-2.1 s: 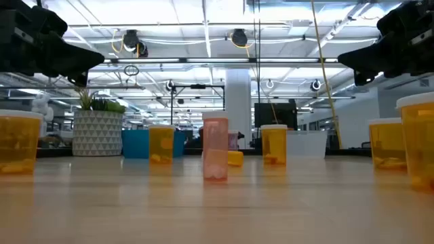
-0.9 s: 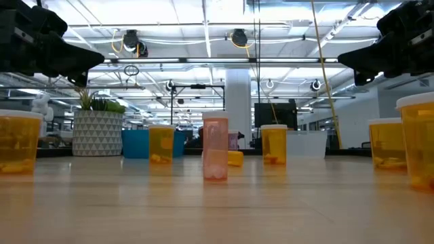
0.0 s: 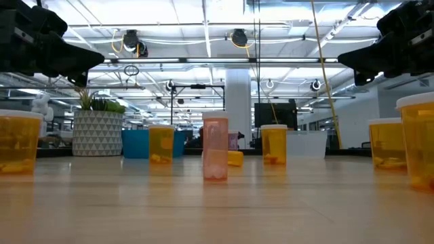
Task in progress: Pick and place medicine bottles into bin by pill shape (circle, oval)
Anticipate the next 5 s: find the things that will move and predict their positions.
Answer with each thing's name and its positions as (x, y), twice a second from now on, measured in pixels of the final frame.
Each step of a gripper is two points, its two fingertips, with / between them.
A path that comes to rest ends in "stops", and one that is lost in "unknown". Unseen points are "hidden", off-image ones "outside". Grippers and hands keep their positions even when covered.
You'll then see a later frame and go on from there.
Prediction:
robot's left gripper: (102, 60)/(100, 58) (102, 60)/(100, 58) (102, 60)/(100, 58) (104, 61)/(102, 59) (101, 35)/(100, 32) outside outside outside (152, 23)/(151, 22) (154, 26)/(153, 24) (166, 45)/(165, 43)
robot's right gripper: (342, 68)/(342, 68) (342, 68)/(342, 68) (342, 68)/(342, 68) (342, 68)/(342, 68) (342, 68)/(342, 68) (342, 68)/(342, 68) (342, 68)/(342, 68) (342, 68)/(342, 68) (340, 34)/(340, 34) (327, 19)/(327, 19) (311, 44)/(311, 44)

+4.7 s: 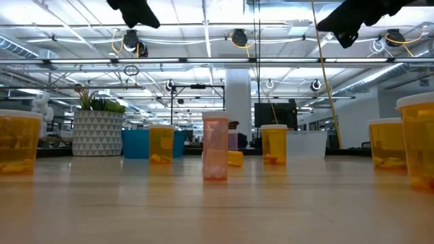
amber pill bottle with white cap: (161, 144) (161, 144) (161, 144) (161, 144) (162, 144) (163, 144) (163, 144) (162, 144) (165, 140) (178, 127) (192, 110)
robot's left gripper: (159, 29)/(158, 27) (168, 55)/(166, 52) (156, 82)/(153, 78) (160, 103)/(158, 102) (162, 127)/(160, 130) (166, 140)/(166, 144) (163, 143)/(163, 147) (159, 151)/(162, 155) (161, 150)/(165, 152) (182, 131)/(185, 132) (192, 117)/(192, 119)
robot's right gripper: (319, 26)/(319, 26) (307, 45)/(307, 45) (303, 56)/(303, 56) (303, 57)/(303, 57) (302, 59)/(302, 59) (301, 58)/(301, 58) (301, 58)/(301, 58) (301, 58)/(301, 58) (300, 57)/(300, 57) (259, 71)/(260, 73) (211, 72)/(215, 78)

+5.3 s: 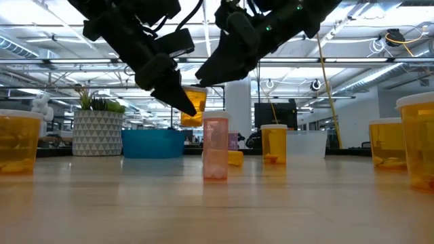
amber pill bottle with white cap: (193, 106) (194, 106) (195, 105) (205, 103) (228, 98) (251, 93) (276, 104) (287, 127) (292, 142) (293, 145) (293, 146)
robot's left gripper: (195, 114)/(195, 116) (195, 113)/(196, 115) (197, 112)/(197, 114) (194, 112)/(196, 114) (186, 115)/(191, 120) (183, 118)/(189, 120) (190, 113)/(197, 112) stops
robot's right gripper: (201, 76)/(205, 83) (194, 89)/(198, 92) (194, 89)/(197, 90) (196, 90)/(198, 91) (212, 79)/(213, 82) (248, 81)/(250, 80) (273, 95)/(277, 95) (281, 118)/(287, 117) (290, 131)/(297, 130) (293, 134)/(301, 133) (292, 131)/(301, 129)

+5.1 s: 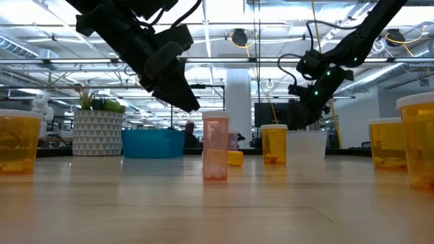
amber pill bottle with white cap: (274, 145) (274, 145) (274, 145) (274, 145) (274, 145) (274, 145) (274, 142) (273, 126) (271, 94) (277, 93) (280, 113)
robot's left gripper: (192, 111)/(199, 110) (192, 111)/(198, 111) (190, 113)/(196, 113) (173, 108)/(175, 107) (154, 103)/(150, 102) (161, 97)/(159, 95) (163, 94)/(160, 92) (172, 97)/(170, 93) (173, 101)/(172, 97) (175, 98)/(174, 94) (176, 99)/(176, 95)
robot's right gripper: (291, 127)/(300, 125) (291, 87)/(296, 90) (287, 60)/(288, 68) (279, 72)/(278, 78) (274, 110)/(273, 112) (271, 130)/(270, 130) (270, 129)/(269, 130) (269, 111)/(269, 114) (267, 80)/(271, 84) (274, 81)/(278, 83) (276, 102)/(281, 103)

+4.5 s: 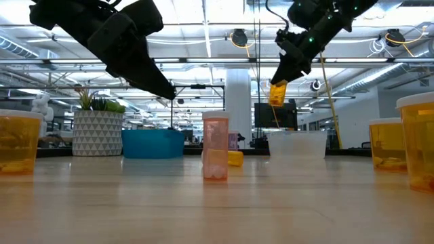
amber pill bottle with white cap: (277, 93) (280, 113) (282, 132) (286, 143) stops
robot's left gripper: (175, 98)/(174, 94) (176, 99)/(176, 95) (176, 99)/(175, 96) (176, 99)/(175, 96) (175, 99)/(175, 96) (175, 99)/(175, 96) (184, 96)/(183, 91) (198, 67)/(203, 70) (214, 78)/(217, 74) (234, 115)/(236, 117) (232, 133)/(234, 134)
robot's right gripper: (274, 81)/(278, 83) (276, 102)/(281, 103) (277, 125)/(282, 124) (277, 133)/(282, 132) (278, 135)/(284, 133) (278, 112)/(285, 113) (281, 81)/(283, 86) (286, 85)/(287, 88) (288, 85)/(287, 87) stops

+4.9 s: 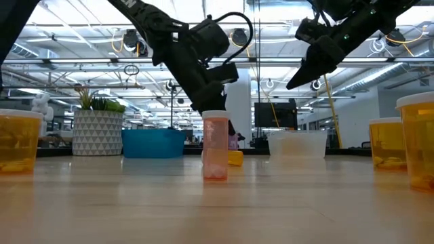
small purple-pink pill bottle: (232, 144) (232, 145) (231, 145) (226, 125) (201, 94) (180, 97) (166, 116) (159, 131) hidden hidden hidden
robot's left gripper: (230, 134)/(233, 135) (232, 136)/(233, 138) (233, 135)/(234, 136) (227, 114)/(228, 114) (201, 85)/(202, 85) (179, 91)/(181, 92) (164, 108)/(167, 109) (156, 125)/(159, 127) (156, 127)/(159, 129) (156, 137)/(159, 139) (156, 133)/(161, 137)

